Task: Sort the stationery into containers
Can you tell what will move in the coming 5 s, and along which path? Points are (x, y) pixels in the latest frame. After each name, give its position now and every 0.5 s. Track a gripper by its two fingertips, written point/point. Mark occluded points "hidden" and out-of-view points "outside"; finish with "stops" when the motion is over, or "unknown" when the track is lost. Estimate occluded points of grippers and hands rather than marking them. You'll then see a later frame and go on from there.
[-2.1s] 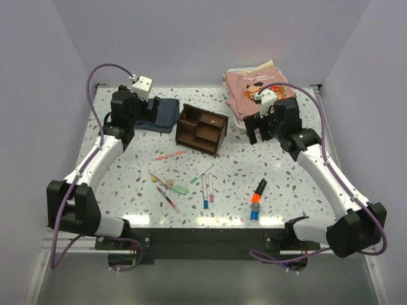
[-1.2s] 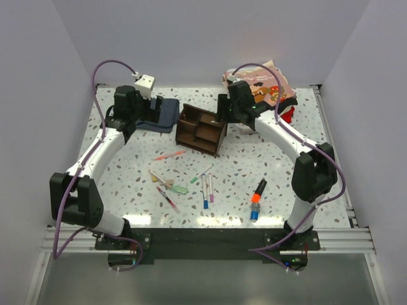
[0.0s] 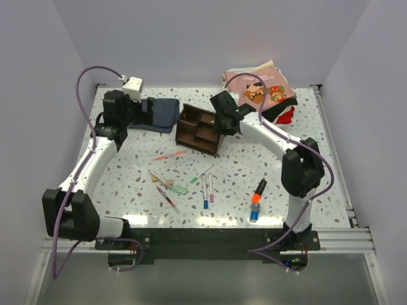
brown wooden desk organizer: (202, 130) (200, 129) (199, 117) stops
thin orange pen: (170, 155) (167, 166) (165, 174) stops
robot's left gripper: (131, 107)/(153, 112) (134, 110)/(155, 114) (136, 111)/(157, 116) (140, 115)/(159, 127) (160, 139)/(173, 155) (167, 155)/(178, 169) (141, 146)/(156, 156) (124, 139)/(143, 145) (121, 143)/(140, 147) stops
robot's right gripper: (218, 132)/(224, 132) (221, 124)/(222, 124) (221, 112)/(222, 112) (220, 109)/(233, 110) (231, 154)/(240, 145) (226, 168)/(227, 155) (212, 182)/(204, 173) (209, 188)/(202, 185) (207, 193)/(200, 191) (209, 195)/(203, 194) (204, 192)/(203, 192)

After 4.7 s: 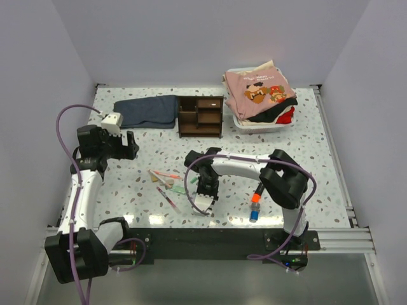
white marker with blue cap: hidden hidden hidden (174, 95) (182, 95) (186, 108) stops
robot's left gripper: (119, 144)/(138, 147) (123, 140)/(141, 143) (130, 118)/(145, 122) (134, 103)/(148, 108) (139, 96)/(154, 102) (144, 92)/(159, 100) (138, 100)/(155, 111) (133, 112)/(152, 123) (126, 113)/(146, 124) stops
robot's right gripper: (208, 195)/(204, 194) (181, 170)/(180, 170) (175, 97)/(176, 96) (173, 93)/(173, 92) (181, 94)/(181, 94) (184, 102)/(190, 95) (220, 131)/(223, 118) (255, 192)/(247, 185) (262, 198)/(253, 192) (261, 198)/(253, 192) (258, 197)/(255, 194)

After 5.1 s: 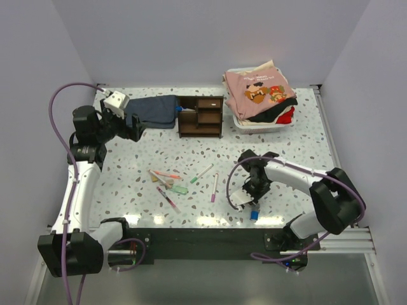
black highlighter with orange cap: hidden hidden (190, 107) (183, 96) (184, 98) (185, 99) (185, 101) (186, 102) (187, 104) (188, 105) (188, 107)
robot's left gripper: (127, 114)/(146, 124) (128, 113)/(147, 123) (129, 113)/(148, 122) (129, 115)/(147, 122) (131, 115)/(149, 121) (131, 114)/(148, 120) (130, 115)/(148, 124) (130, 133)/(146, 146) (121, 145)/(140, 155) (104, 147)/(127, 150) (83, 147)/(107, 142)
robot's right gripper: (257, 196)/(255, 194) (218, 137)/(217, 132) (187, 106)/(189, 103) (179, 90)/(182, 87) (182, 94)/(185, 92) (185, 106)/(192, 100) (190, 110)/(196, 100) (194, 178)/(191, 169) (185, 191)/(183, 182) (162, 171)/(164, 165) (158, 173)/(161, 168)

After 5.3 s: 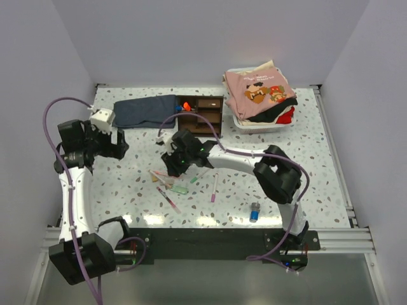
white marker with peach cap: (160, 179) (160, 179) (160, 179) hidden hidden hidden hidden (191, 91) (196, 89) (193, 99) (191, 105)
robot's left gripper: (108, 139)/(128, 146) (171, 163)/(171, 174) (171, 168)/(169, 178) (169, 178)/(165, 185) (168, 183)/(166, 187) (169, 179)/(168, 181) (186, 106)/(186, 109) (196, 79)/(197, 81) (198, 81)/(199, 82) (191, 84)/(197, 90) (175, 73)/(186, 86)
robot's right gripper: (169, 173)/(173, 168) (214, 141)/(220, 137) (218, 145)/(223, 140) (220, 148)/(225, 142) (220, 148)/(226, 142) (221, 148)/(226, 142) (227, 141)/(232, 136) (229, 139)/(235, 135) (232, 140)/(238, 136) (232, 143)/(238, 138) (231, 138)/(237, 132)

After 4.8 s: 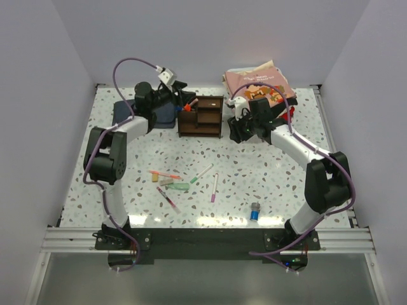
white marker with pink cap: (214, 188) (214, 188) (214, 188) (214, 188) (214, 188) hidden (187, 90) (180, 88) (179, 89) (182, 95) (188, 102)
robot's left gripper: (187, 84)/(195, 92) (169, 91)/(179, 109) (146, 115)/(161, 126) (117, 116)/(135, 120) (114, 116)/(133, 119) (114, 116)/(133, 120) (118, 116)/(135, 120) (112, 117)/(129, 120) (112, 120)/(129, 122) (111, 118)/(127, 120) (116, 116)/(132, 120)
robot's right gripper: (231, 138)/(237, 133) (233, 147)/(238, 139) (223, 186)/(216, 179) (220, 188)/(213, 184) (218, 191)/(212, 188) (210, 188)/(210, 187) (188, 99)/(189, 98) (178, 89)/(178, 89) (177, 88)/(177, 87) (178, 97)/(181, 94) (183, 93)/(188, 88)

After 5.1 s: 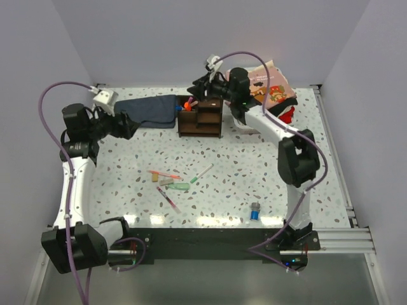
white marker with green cap: (202, 173) (202, 173) hidden hidden hidden hidden (193, 85) (181, 86) (179, 89) (180, 95) (182, 101)
robot's left gripper: (125, 116)/(141, 123) (138, 122)/(152, 131) (133, 126)/(148, 136) (135, 128)/(149, 137) (135, 128)/(149, 137) (135, 127)/(149, 135) (136, 123)/(150, 131) (130, 124)/(144, 129) (131, 126)/(144, 130) (131, 122)/(144, 127) (131, 118)/(144, 125)
robot's right gripper: (187, 90)/(192, 83) (198, 173)/(194, 167) (206, 184)/(202, 180) (201, 176)/(197, 172) (199, 178)/(196, 174) (197, 173)/(196, 172) (190, 84)/(191, 83) (179, 84)/(180, 83) (176, 86)/(177, 85) (178, 98)/(182, 92) (186, 87)/(191, 77)

